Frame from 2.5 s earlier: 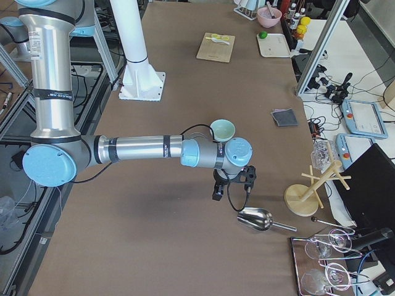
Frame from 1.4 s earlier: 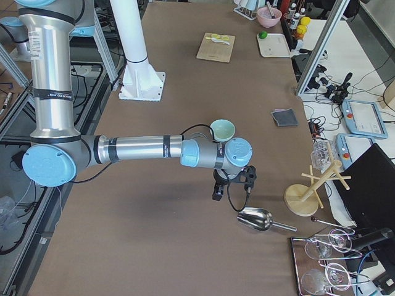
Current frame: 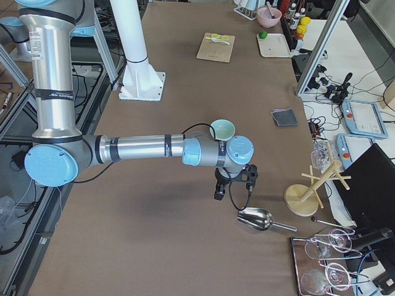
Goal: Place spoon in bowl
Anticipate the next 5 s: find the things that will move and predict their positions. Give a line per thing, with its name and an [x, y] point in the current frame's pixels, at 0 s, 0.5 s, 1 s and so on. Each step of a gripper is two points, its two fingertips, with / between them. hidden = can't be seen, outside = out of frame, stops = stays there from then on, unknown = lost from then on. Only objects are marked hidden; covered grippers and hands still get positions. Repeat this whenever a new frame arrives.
light green bowl: [222, 130] [222, 130] [222, 130] [222, 130] [222, 130] [222, 130] [222, 122] [222, 107] [221, 95] [216, 87] [212, 80]
robot's right gripper: [221, 175]/[217, 194] [227, 161]/[226, 179] [229, 128]/[229, 143] [223, 127]/[224, 141] [219, 134]/[220, 148] [218, 137]/[218, 145] [219, 131]/[219, 132] [221, 114]/[221, 114] [218, 96]/[218, 97] [214, 85]/[214, 85] [210, 85]/[210, 86]

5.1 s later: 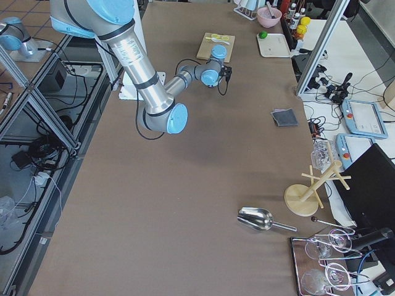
robot's left gripper: outside outside [237, 2]/[238, 7] [236, 16]/[236, 21] [233, 27]/[231, 32] [228, 32]/[225, 38] [225, 35]/[223, 39] [224, 36]/[222, 40] [223, 38]/[222, 41] stops
robot's right gripper: [210, 86]/[209, 86] [210, 85]/[209, 90] [218, 81]/[216, 93] [226, 89]/[223, 101] [230, 97]/[227, 110] [230, 99]/[227, 112] [230, 99]/[227, 112] [230, 100]/[227, 112] [230, 102]/[227, 114] stops

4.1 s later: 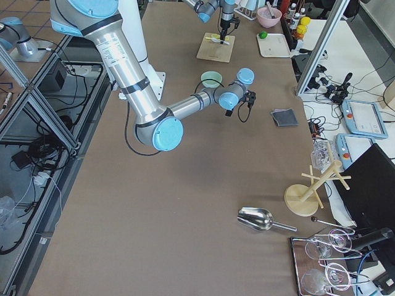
white spoon: [220, 41] [220, 41] [220, 41] [220, 41] [221, 41] [223, 45] [225, 51] [225, 58] [221, 66] [214, 73] [214, 75]
robot's left gripper: [223, 39]/[221, 42] [223, 39]/[221, 42] [223, 40]/[222, 41] [222, 40]/[222, 41] [223, 40]/[223, 41] [227, 43]/[227, 44] [228, 52]/[229, 52] [230, 58]/[231, 58] [221, 67]/[222, 67] [217, 71]/[217, 71] [216, 70]/[219, 71]

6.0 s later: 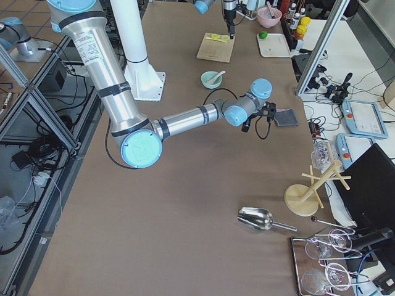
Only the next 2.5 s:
robot's left gripper: [230, 32]/[232, 38] [234, 5]/[233, 12] outside outside stops
robot's right gripper: [246, 113]/[243, 129] [239, 152]/[239, 169] [231, 185]/[233, 204] [227, 199]/[228, 220] [226, 197]/[225, 217] [223, 197]/[223, 218]

